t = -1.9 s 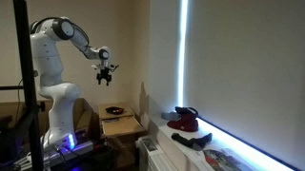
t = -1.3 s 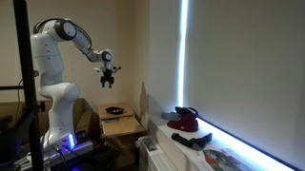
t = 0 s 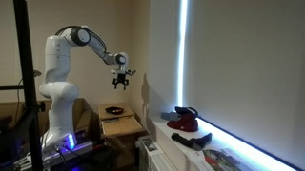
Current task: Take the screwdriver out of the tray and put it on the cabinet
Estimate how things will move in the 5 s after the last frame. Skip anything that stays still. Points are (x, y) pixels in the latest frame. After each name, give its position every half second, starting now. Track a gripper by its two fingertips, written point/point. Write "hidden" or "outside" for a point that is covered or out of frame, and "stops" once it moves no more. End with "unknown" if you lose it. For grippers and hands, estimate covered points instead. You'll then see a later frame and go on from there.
gripper: (124, 90)/(116, 89) (134, 87)/(125, 86) (133, 88)/(124, 86) (117, 86)/(110, 85) (117, 86)/(109, 85) (111, 92)/(103, 91) (103, 102)/(95, 101) (101, 102)/(94, 101) (102, 103)/(96, 102) (110, 105)/(106, 103) (111, 107)/(109, 105)

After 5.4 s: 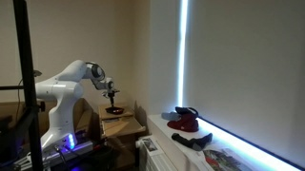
gripper: (113, 106)/(112, 104) (113, 109)/(113, 108) (115, 108)/(115, 107) (116, 108)/(117, 106) (116, 108)/(117, 106) (115, 109)/(116, 108) (115, 110)/(116, 109) (116, 111)/(117, 110) (117, 111)/(118, 109) stops

